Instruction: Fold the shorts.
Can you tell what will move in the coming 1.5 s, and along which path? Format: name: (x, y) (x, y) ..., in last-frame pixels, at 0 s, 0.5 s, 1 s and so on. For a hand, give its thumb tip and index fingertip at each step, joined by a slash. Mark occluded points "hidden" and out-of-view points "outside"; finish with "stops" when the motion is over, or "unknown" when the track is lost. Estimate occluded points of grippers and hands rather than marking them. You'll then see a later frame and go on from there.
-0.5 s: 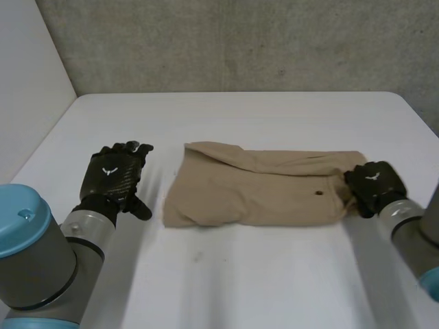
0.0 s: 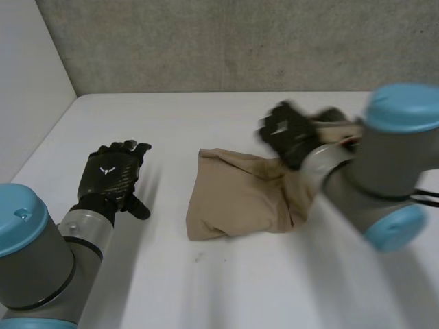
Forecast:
tan shorts: (264, 185) (238, 193) (234, 197) (238, 200)
left robot hand: (146, 215)/(149, 146) (154, 167)/(157, 95) (207, 203)/(208, 147) (207, 216)/(213, 164)
right robot hand: (274, 149)/(261, 132) (255, 153)/(234, 96) (262, 193)/(244, 144) (271, 208)/(256, 164)

